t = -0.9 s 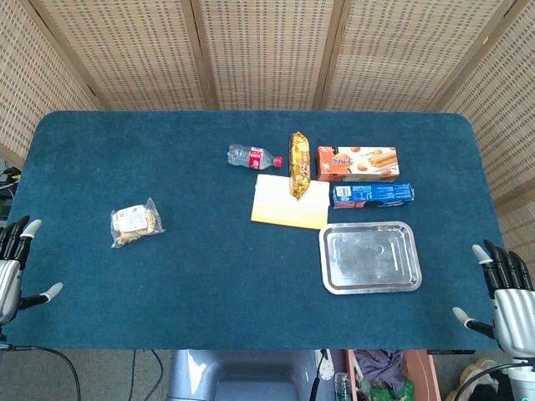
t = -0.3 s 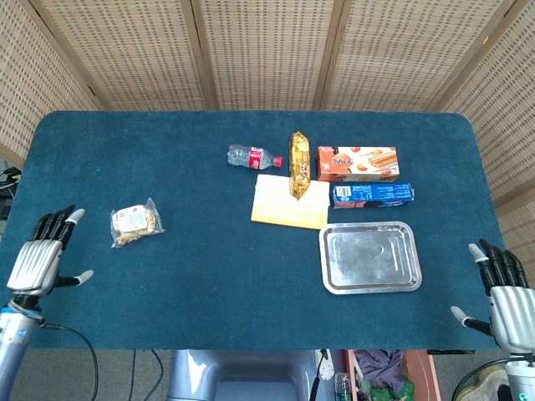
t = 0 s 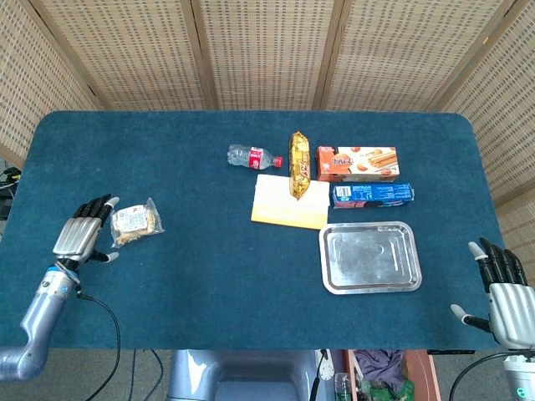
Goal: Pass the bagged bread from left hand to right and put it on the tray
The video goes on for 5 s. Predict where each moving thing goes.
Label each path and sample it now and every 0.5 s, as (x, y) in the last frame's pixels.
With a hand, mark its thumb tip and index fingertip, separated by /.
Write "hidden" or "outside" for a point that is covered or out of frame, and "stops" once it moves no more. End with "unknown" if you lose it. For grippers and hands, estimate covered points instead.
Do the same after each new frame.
clear bag of bread: (136, 223) (137, 222) (175, 231) (240, 259) (237, 260) (237, 261) (237, 261) (237, 261) (237, 262) (294, 233) (348, 244)
left robot hand: (117, 255)/(118, 199) (138, 241)/(135, 200) (171, 250)/(179, 207) (232, 275)/(255, 237) (208, 256)/(228, 204) (116, 249)/(109, 188) (80, 253)/(62, 191) (72, 252)/(51, 190) (68, 251)/(46, 190) (76, 254)/(56, 192) (86, 257)/(70, 196)
right robot hand: (452, 306)/(470, 243) (454, 304)/(472, 241) (451, 305)/(468, 242) (454, 305)/(471, 243) (437, 308)/(445, 244) (369, 307)/(344, 252) (293, 289)/(260, 239) (247, 286)/(216, 239) (247, 283)/(215, 243) (305, 248)/(277, 213) (361, 255)/(332, 220)

